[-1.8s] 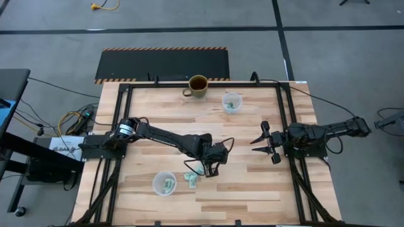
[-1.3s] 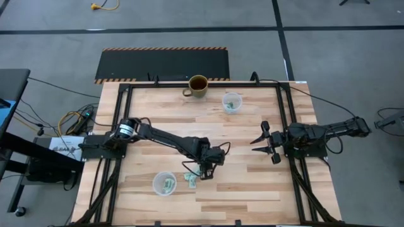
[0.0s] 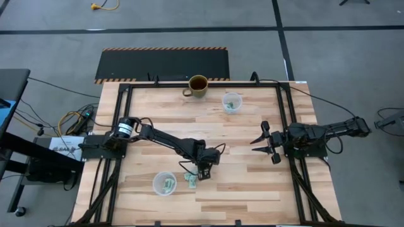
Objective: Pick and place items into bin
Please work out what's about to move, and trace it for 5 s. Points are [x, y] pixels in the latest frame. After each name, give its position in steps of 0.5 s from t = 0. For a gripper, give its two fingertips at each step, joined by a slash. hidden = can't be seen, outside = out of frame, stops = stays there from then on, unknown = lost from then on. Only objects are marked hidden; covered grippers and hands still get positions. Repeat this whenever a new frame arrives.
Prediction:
robot's left gripper: [206, 163]/[207, 166] [212, 163]/[212, 163] [222, 160]/[222, 160] [203, 163]/[203, 163] [186, 168]/[186, 168] [160, 178]/[160, 178] [158, 182]/[158, 182] [157, 188]/[157, 188] [160, 183]/[160, 183] [163, 184]/[163, 186] [173, 179]/[172, 184]

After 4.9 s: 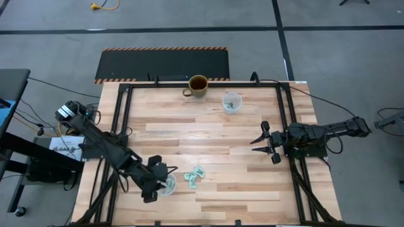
robot's left gripper: [167, 183]/[167, 188] [192, 164]/[193, 168] [197, 164]/[199, 169] [199, 164]/[201, 169] [203, 166]/[206, 171] [198, 168]/[200, 173] [197, 168]/[199, 173] [195, 169]/[195, 170] [204, 164]/[204, 165] [198, 156]/[198, 156] [170, 176]/[170, 176]

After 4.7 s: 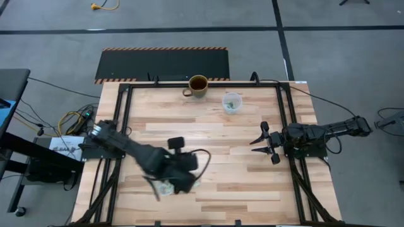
robot's left gripper: [190, 160]/[190, 160] [160, 190]/[160, 190] [156, 194]/[156, 194] [165, 187]/[165, 187] [166, 181]/[166, 182] [167, 180]/[166, 184] [159, 148]/[159, 154] [182, 143]/[183, 147] [198, 164]/[199, 169] [198, 172]/[199, 176] [192, 176]/[193, 180]

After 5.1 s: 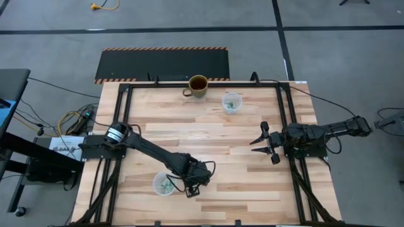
robot's left gripper: [192, 177]/[193, 181] [193, 181]/[193, 185] [194, 177]/[195, 181] [193, 179]/[193, 183] [192, 180]/[192, 182] [193, 181]/[193, 181] [193, 181]/[193, 183] [195, 182]/[195, 186] [195, 181]/[195, 185] [194, 182]/[194, 185] [205, 177]/[205, 177]

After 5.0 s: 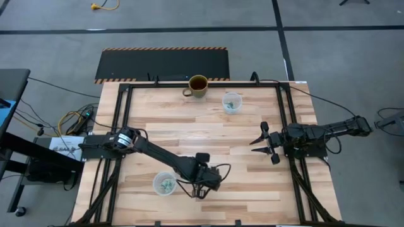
robot's left gripper: [205, 177]/[205, 177] [195, 166]/[195, 166] [168, 177]/[168, 177] [162, 185]/[162, 185] [164, 180]/[164, 186] [180, 172]/[181, 177] [195, 170]/[197, 174] [194, 173]/[196, 176] [188, 170]/[190, 174] stops

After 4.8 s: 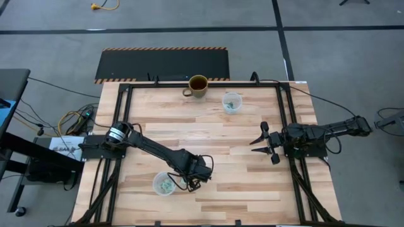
green wrapped candy: [186, 177] hidden hidden hidden hidden hidden hidden hidden hidden [167, 185] [167, 185]
robot's left gripper: [188, 170]/[190, 174] [189, 170]/[190, 174] [186, 173]/[188, 177] [186, 177]/[187, 180] [187, 178]/[187, 178] [207, 167]/[207, 167] [204, 165]/[204, 166] [189, 181]/[189, 181] [177, 182]/[177, 182] [170, 179]/[170, 179] [166, 180]/[166, 183]

